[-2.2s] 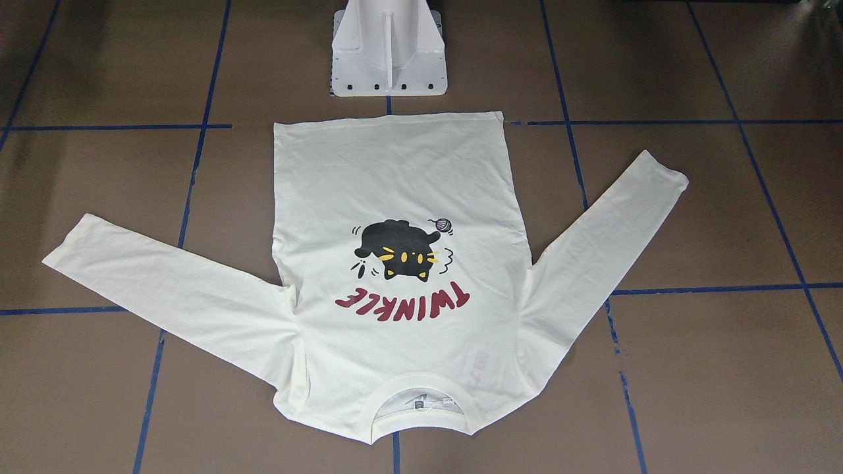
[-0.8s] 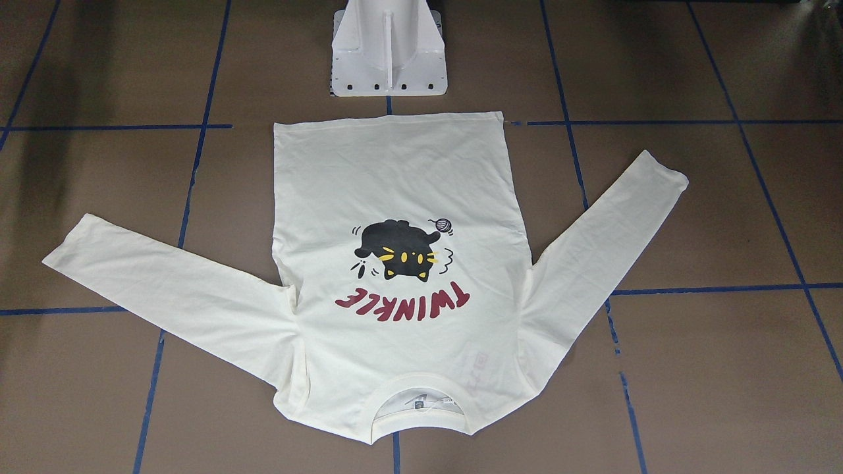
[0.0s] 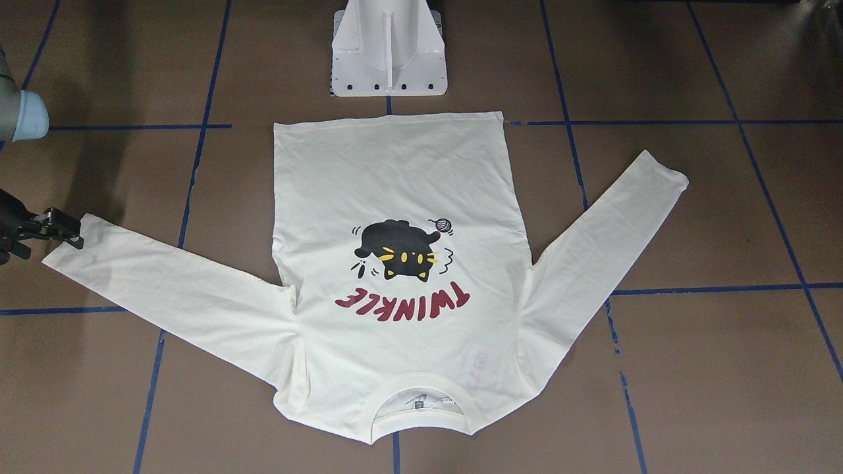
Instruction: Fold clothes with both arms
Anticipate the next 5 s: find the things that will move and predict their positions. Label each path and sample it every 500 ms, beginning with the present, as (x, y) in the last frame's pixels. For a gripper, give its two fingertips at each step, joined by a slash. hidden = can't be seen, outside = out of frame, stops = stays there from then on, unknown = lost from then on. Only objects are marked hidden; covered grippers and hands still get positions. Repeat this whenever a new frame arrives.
white long-sleeved cat-print shirt: (395, 278) (395, 278) (395, 278) (395, 278) (396, 278) (401, 278) (407, 278) (412, 278) (419, 278) stops
robot's right gripper: (81, 245)/(32, 255) (90, 239)/(43, 248) (90, 237)/(42, 245) (87, 239)/(48, 245) (74, 244)/(72, 244) (91, 243)/(90, 243) (140, 268)/(139, 269) (317, 316)/(315, 317) (489, 276)/(487, 277) (546, 245)/(542, 247) (561, 228)/(523, 247)

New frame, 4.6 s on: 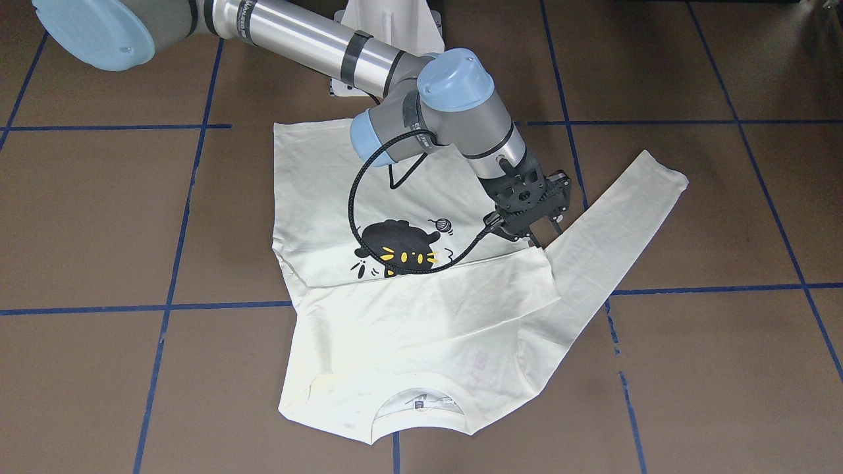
robot's left gripper: outside outside (806, 221)/(764, 221) (702, 182)/(671, 191) (677, 165)/(648, 178) (679, 164)/(650, 178) (679, 168)/(653, 180) (674, 171)/(654, 180) (664, 176)/(659, 178) (648, 175)/(647, 175) (623, 211)/(622, 212)
robot's right gripper: (557, 235)/(542, 245) (556, 230)/(507, 249) (446, 259)/(391, 263) (282, 281)/(223, 291) (234, 284)/(174, 296) (232, 285)/(172, 297) (233, 284)/(173, 296) (234, 284)/(174, 296) (234, 284)/(174, 296) (224, 283)/(165, 295) (168, 279)/(108, 288)

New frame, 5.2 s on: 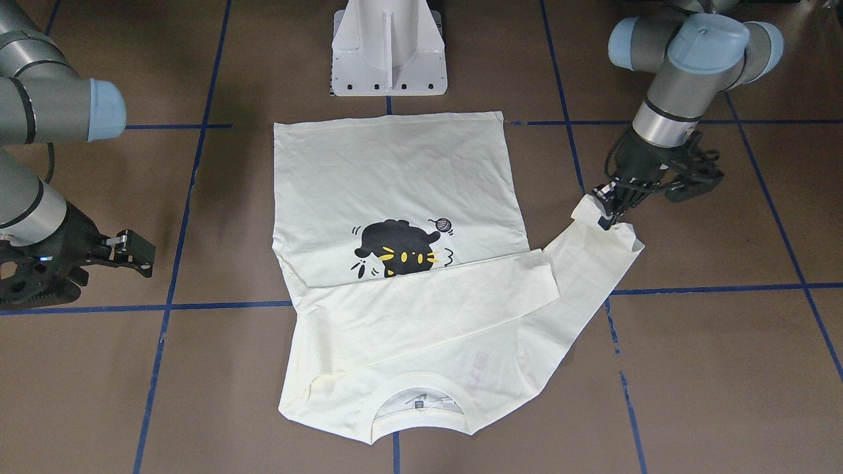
robot's left gripper: (603, 229)/(602, 230) (483, 228)/(482, 228) (347, 263)/(346, 264) (298, 266)/(281, 269) (340, 250)/(292, 252) (429, 213)/(381, 213) (507, 183)/(460, 180) (513, 180)/(466, 176) stops
robot's right gripper: (150, 273)/(91, 281) (117, 259)/(60, 265) (115, 259)/(58, 265) (114, 260)/(58, 265) (123, 257)/(66, 264) (211, 221)/(161, 225) (287, 170)/(245, 172) (298, 134)/(259, 135) (297, 132)/(259, 132) (291, 133)/(273, 134) (283, 132)/(282, 132)

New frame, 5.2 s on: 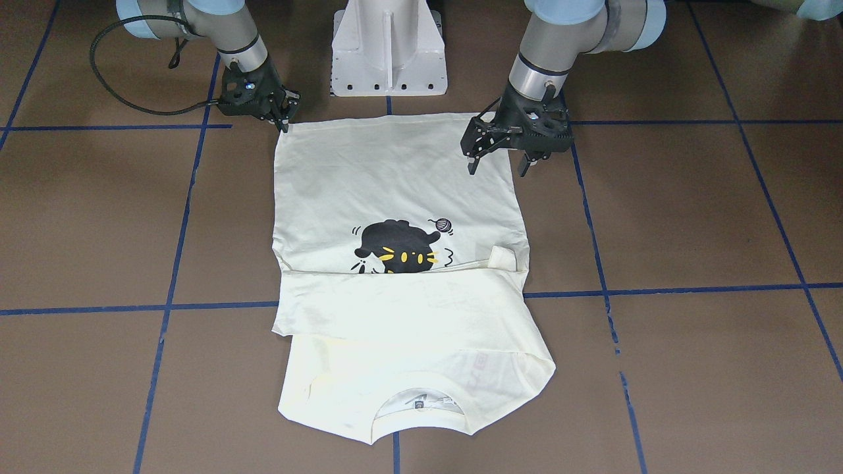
white long-sleeved cat-print shirt: (403, 279) (403, 279) (403, 279) (403, 279) (403, 279) (404, 277) (404, 276) (402, 266) (396, 247) (394, 238) (394, 238)
robot's left gripper: (517, 176)/(472, 174) (514, 142)/(479, 146) (501, 115)/(470, 124) (504, 116)/(477, 125) (505, 118)/(482, 126) (499, 121)/(487, 125) (496, 121)/(491, 123) (489, 107)/(488, 108) (475, 74)/(474, 74) (471, 24)/(470, 24) (478, 49)/(477, 49)
robot's right gripper: (286, 131)/(285, 131) (293, 124)/(292, 124) (294, 123)/(293, 123) (294, 123)/(293, 123) (294, 124)/(293, 124) (294, 124)/(293, 124) (294, 124)/(292, 124) (286, 120)/(285, 120) (270, 76)/(269, 77) (258, 36)/(257, 36) (265, 91)/(264, 91)

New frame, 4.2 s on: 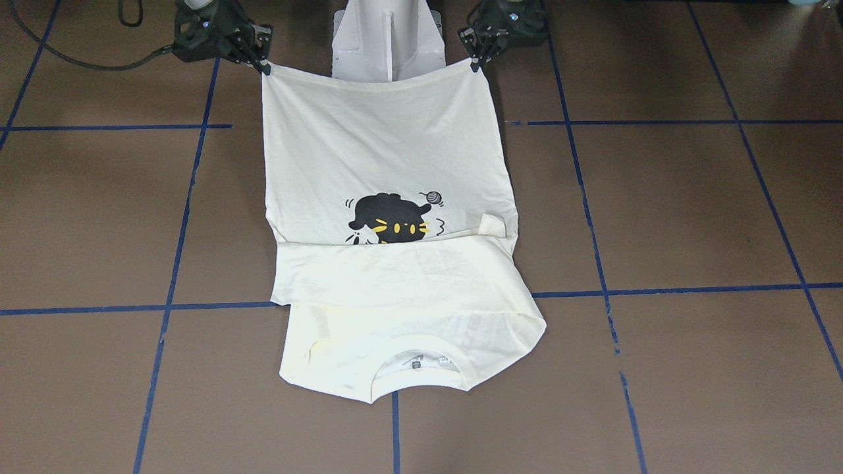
white long-sleeved cat-print shirt: (394, 238) (394, 238) (394, 237) (394, 237) (396, 247) (399, 256) (400, 264) stops
robot's left gripper: (472, 43)/(471, 43) (472, 28)/(471, 28) (488, 73)/(486, 73) (509, 131)/(508, 131) (523, 225)/(522, 225) (548, 280)/(546, 280) (543, 287)/(542, 287) (536, 286)/(534, 287) (558, 276)/(518, 286) (552, 251)/(507, 260) (549, 244)/(504, 252)
robot's right gripper: (262, 49)/(261, 50) (259, 49)/(258, 50) (261, 134)/(260, 134) (257, 204)/(256, 204) (270, 257)/(269, 257) (277, 310)/(276, 309) (276, 324)/(275, 323) (281, 321)/(279, 321) (289, 310)/(262, 306) (295, 237)/(252, 236) (305, 229)/(265, 229)

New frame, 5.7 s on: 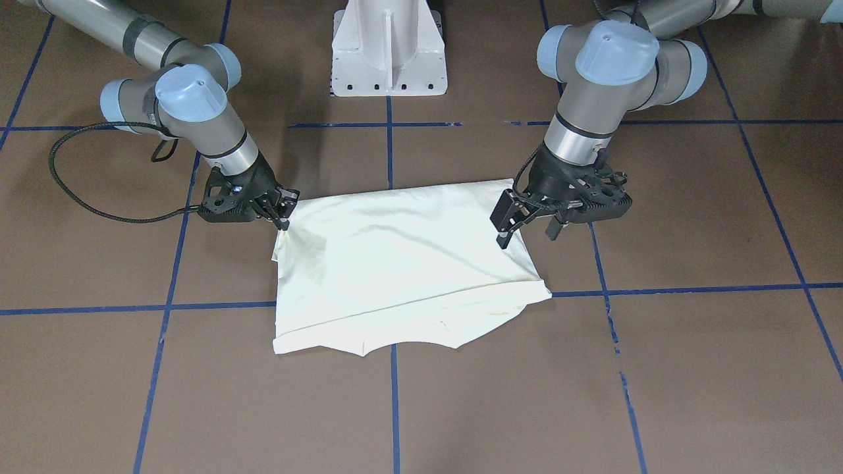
white long-sleeved cat-print shirt: (400, 265) (370, 234) (342, 205) (333, 185) (325, 165) (324, 163) (324, 163) (325, 164) (325, 164) (349, 183) (385, 211)
robot's left gripper: (547, 241)/(501, 248) (548, 240)/(502, 247) (547, 239)/(501, 246) (544, 239)/(498, 246) (513, 209)/(471, 216) (462, 162)/(429, 174) (456, 153)/(427, 166) (455, 162)/(437, 172) (447, 170)/(447, 170) (466, 195)/(466, 196) (502, 276)/(502, 277)
robot's right gripper: (287, 227)/(285, 227) (273, 174)/(272, 175) (272, 95)/(271, 95) (286, 41)/(270, 45) (294, 65)/(256, 75) (285, 101)/(246, 112) (284, 109)/(245, 119) (285, 112)/(246, 122) (284, 117)/(245, 126) (283, 121)/(244, 130) (282, 124)/(242, 132)

